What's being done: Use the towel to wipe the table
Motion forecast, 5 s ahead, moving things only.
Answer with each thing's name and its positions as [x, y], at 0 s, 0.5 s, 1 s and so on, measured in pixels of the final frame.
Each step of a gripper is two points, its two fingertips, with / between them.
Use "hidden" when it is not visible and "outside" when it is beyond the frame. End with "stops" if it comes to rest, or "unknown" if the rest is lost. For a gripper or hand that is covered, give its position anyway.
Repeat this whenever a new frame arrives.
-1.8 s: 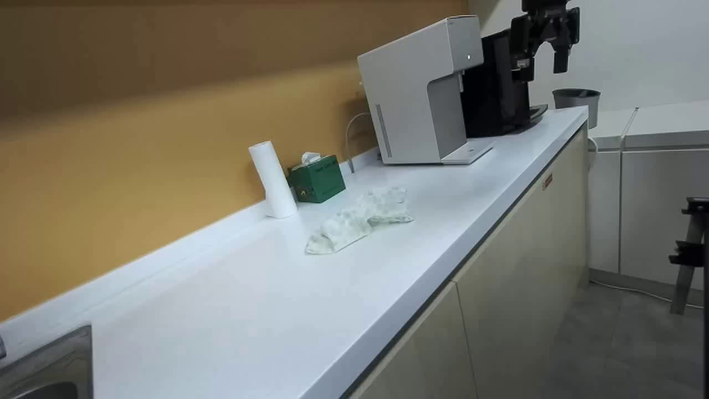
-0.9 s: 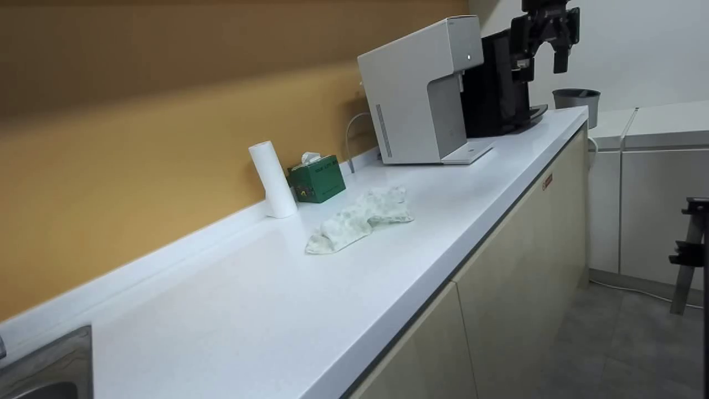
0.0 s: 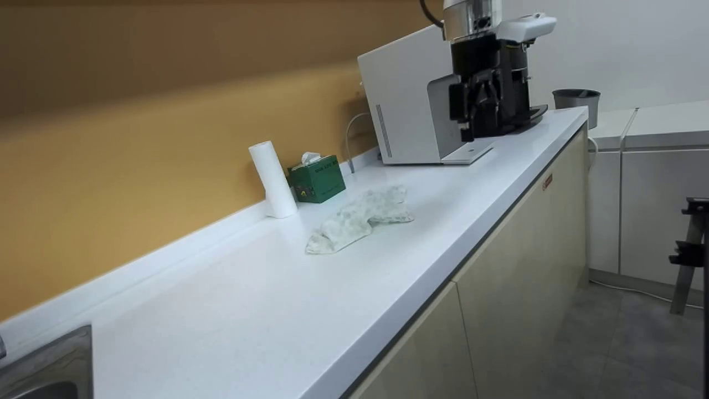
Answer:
pale green patterned towel: [359, 219] [359, 219] [359, 219] [359, 219] [359, 219] [359, 219] [359, 219] [359, 219] [358, 219] [355, 220] [384, 209]
gripper: [489, 125]/[468, 139] [461, 149]/[442, 164] [450, 150]/[431, 166] [414, 179]/[395, 196] [381, 197]/[361, 215] [369, 203]/[350, 220] [360, 180]/[339, 194] [373, 186]/[353, 200] [372, 199]/[354, 212] [360, 207]/[351, 214] [367, 208]/[366, 209]

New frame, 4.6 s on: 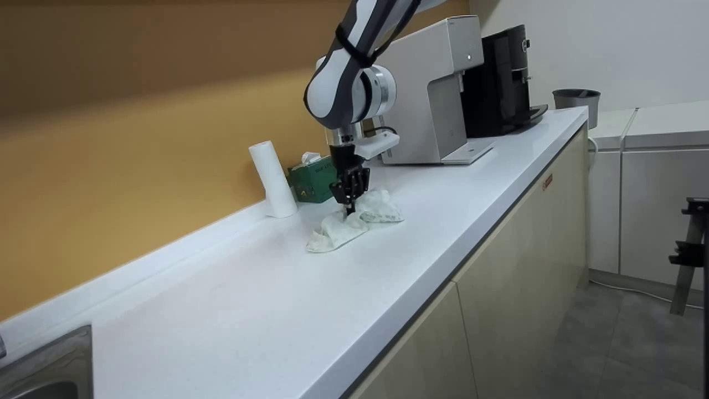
pale green patterned towel: [354, 221] [391, 206] [428, 191] [447, 185] [431, 205] [418, 224] [406, 207] [430, 179] [446, 171] [440, 178] [419, 192]
gripper: [359, 209]/[351, 214] [377, 204]/[376, 205] [441, 180]/[440, 181] [458, 178]/[457, 179] [424, 210]/[423, 211] [416, 228]/[414, 229] [412, 199]/[411, 200] [439, 171]/[438, 172] [458, 165]/[456, 166] [449, 174]/[448, 175] [415, 192]/[413, 193]

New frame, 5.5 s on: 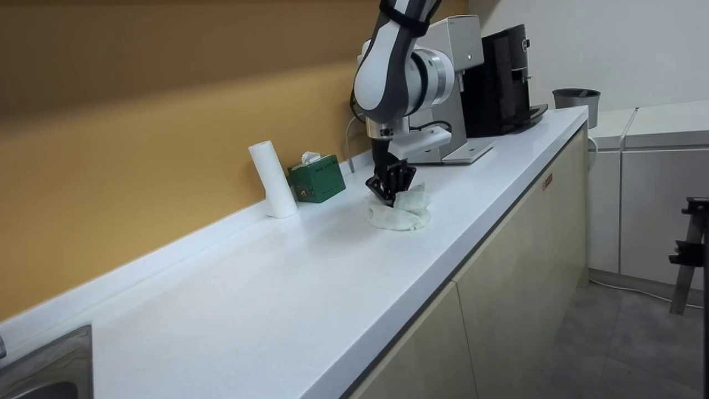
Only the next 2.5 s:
pale green patterned towel: [399, 208] [421, 201] [433, 195] [422, 199] [393, 217] [382, 223]
gripper: [394, 210]/[392, 210] [434, 199]/[433, 201] [447, 191]/[446, 192] [428, 197]/[426, 198] [387, 216]/[380, 220] [374, 212]/[353, 225]

